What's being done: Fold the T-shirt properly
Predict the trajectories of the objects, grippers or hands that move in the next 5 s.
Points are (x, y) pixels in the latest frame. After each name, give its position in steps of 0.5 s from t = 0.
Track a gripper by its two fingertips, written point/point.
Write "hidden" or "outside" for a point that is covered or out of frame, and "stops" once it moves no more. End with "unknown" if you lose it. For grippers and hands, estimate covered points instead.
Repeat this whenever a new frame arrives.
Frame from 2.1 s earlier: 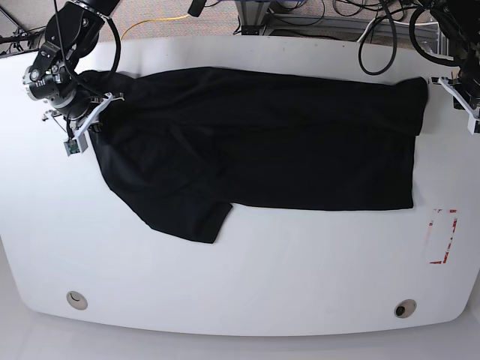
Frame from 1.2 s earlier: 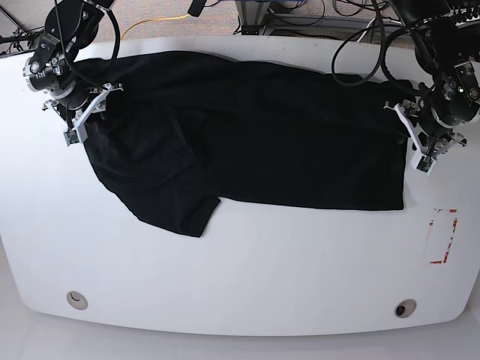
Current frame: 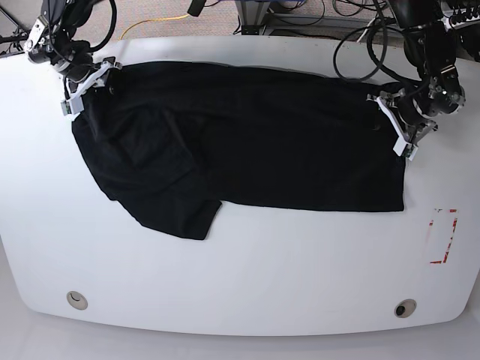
black T-shirt: (235, 141) (238, 139) (240, 138) (240, 138) (240, 138) (242, 126) (244, 111) (245, 110) stops
robot's left gripper: (388, 138)/(374, 133) (405, 140)/(391, 135) (428, 148)/(413, 142) (402, 126)/(386, 119) (401, 118)/(386, 112) (403, 85)/(389, 77) (418, 107)/(403, 100) (425, 123)/(409, 115) stops
robot's right gripper: (120, 90)/(108, 90) (106, 91)/(94, 92) (112, 92)/(98, 95) (104, 100)/(90, 103) (108, 97)/(94, 99) (109, 75)/(95, 78) (110, 85)/(95, 90) (137, 131)/(122, 136) (163, 141)/(150, 146) (168, 141)/(166, 141) (167, 156)/(166, 156)

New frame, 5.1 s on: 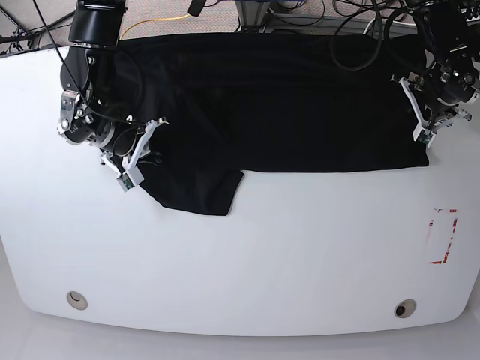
black T-shirt: (249, 110) (249, 110) (249, 110) (249, 110) (249, 110) (249, 110) (249, 110) (249, 110) (251, 133) (251, 133) (249, 119)
robot's left gripper: (424, 122)/(408, 115) (424, 121)/(408, 114) (424, 122)/(408, 115) (425, 124)/(409, 117) (465, 160)/(437, 158) (459, 169)/(429, 176) (430, 170)/(403, 173) (415, 172)/(414, 172) (426, 195)/(425, 195) (427, 185)/(426, 185) (433, 166)/(432, 165)
robot's right gripper: (166, 162)/(166, 162) (171, 165)/(153, 172) (136, 188)/(110, 194) (137, 182)/(116, 186) (144, 183)/(142, 183) (142, 179)/(140, 179) (142, 179)/(140, 179) (141, 180)/(140, 180) (130, 206)/(129, 207) (108, 196)/(107, 197) (108, 151)/(107, 151)

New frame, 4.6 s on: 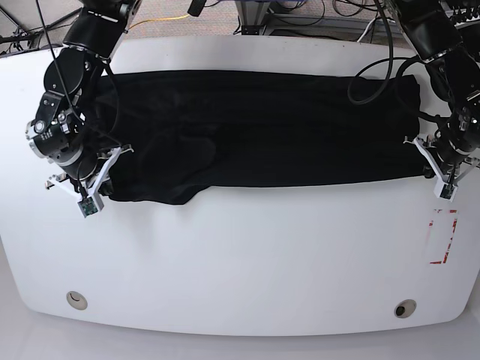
black T-shirt: (251, 132) (249, 115) (249, 109) (247, 108) (245, 106) (241, 106) (241, 108) (245, 108) (247, 106) stops
robot's left gripper: (428, 180)/(427, 180) (432, 161)/(431, 160) (428, 135)/(427, 134) (434, 136)/(413, 127) (433, 165)/(410, 156) (408, 137)/(387, 129) (411, 138)/(390, 130) stops
robot's right gripper: (110, 192)/(109, 192) (107, 138)/(106, 138) (109, 115)/(109, 115) (122, 111)/(91, 119) (152, 150)/(123, 158) (171, 156)/(146, 164) (156, 168)/(155, 168) (147, 132)/(146, 133) (130, 103)/(130, 103) (105, 88)/(88, 90) (158, 101)/(139, 108)

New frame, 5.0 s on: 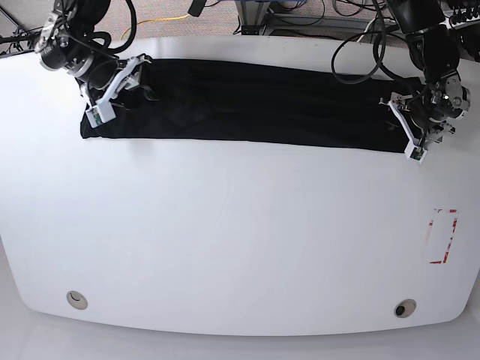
black T-shirt: (247, 105) (251, 104) (251, 104) (251, 104) (253, 103) (223, 105) (211, 106) stops
robot's left gripper: (412, 138)/(391, 129) (434, 144)/(410, 139) (432, 124)/(409, 123) (409, 121)/(390, 119) (407, 114)/(403, 113) (321, 119)/(318, 116) (278, 123)/(275, 121) (257, 133)/(238, 116) (250, 161)/(227, 142) (321, 131)/(298, 115) (320, 115)/(299, 99)
robot's right gripper: (158, 101)/(139, 108) (165, 108)/(152, 111) (162, 109)/(149, 112) (162, 109)/(149, 112) (165, 110)/(152, 113) (168, 111)/(155, 114) (169, 112)/(156, 115) (169, 112)/(156, 115) (169, 111)/(155, 114) (157, 130)/(140, 133) (85, 124)/(64, 115)

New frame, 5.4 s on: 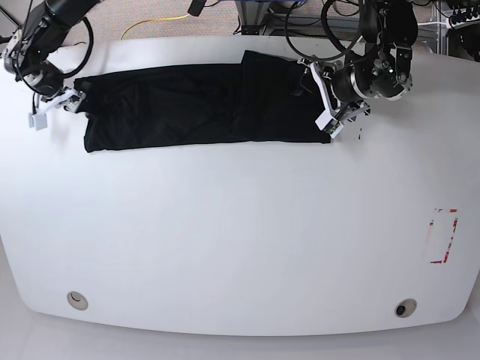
black T-shirt: (209, 102) (218, 101) (205, 113) (217, 127) (227, 131) (236, 133) (241, 131) (249, 128) (255, 126) (256, 126) (247, 127)
robot's left gripper: (316, 116)/(295, 102) (321, 122)/(299, 107) (307, 130)/(286, 119) (280, 141)/(260, 135) (278, 142)/(257, 137) (279, 144)/(258, 138) (310, 161)/(289, 156) (432, 164)/(413, 164) (429, 151)/(409, 150) (330, 146)/(308, 135) (281, 136)/(260, 118)
robot's right gripper: (100, 119)/(80, 111) (127, 116)/(123, 115) (112, 130)/(109, 130) (169, 136)/(167, 137) (220, 144)/(218, 146) (256, 151)/(254, 152) (266, 142)/(244, 154) (300, 131)/(278, 147) (327, 137)/(307, 156) (247, 157)/(228, 172) (209, 163)/(201, 167)

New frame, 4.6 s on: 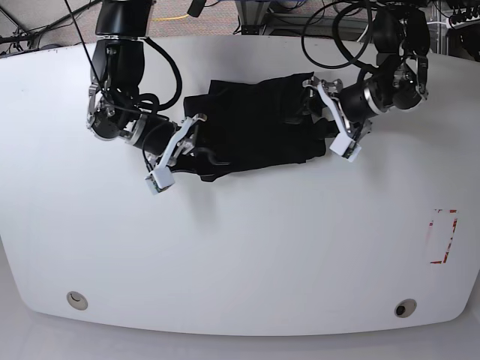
black T-shirt: (256, 126) (245, 128) (241, 135) (265, 144) (325, 147) (325, 148) (325, 150) (368, 158) (454, 137) (478, 126) hidden
robot's left gripper: (311, 142)/(289, 129) (282, 136)/(260, 119) (296, 153)/(277, 138) (318, 190)/(299, 174) (325, 217)/(305, 195) (342, 188)/(317, 176) (336, 164)/(306, 159) (383, 165)/(355, 158) (476, 152)/(454, 140) outside (473, 196)/(447, 192)
robot's right gripper: (228, 163)/(215, 173) (204, 161)/(196, 165) (197, 160)/(189, 164) (229, 129)/(220, 134) (293, 109)/(286, 117) (256, 147)/(248, 153) (227, 153)/(220, 158) (220, 159)/(212, 164) (221, 158)/(213, 164) (216, 158)/(208, 164) (190, 171)/(180, 178)

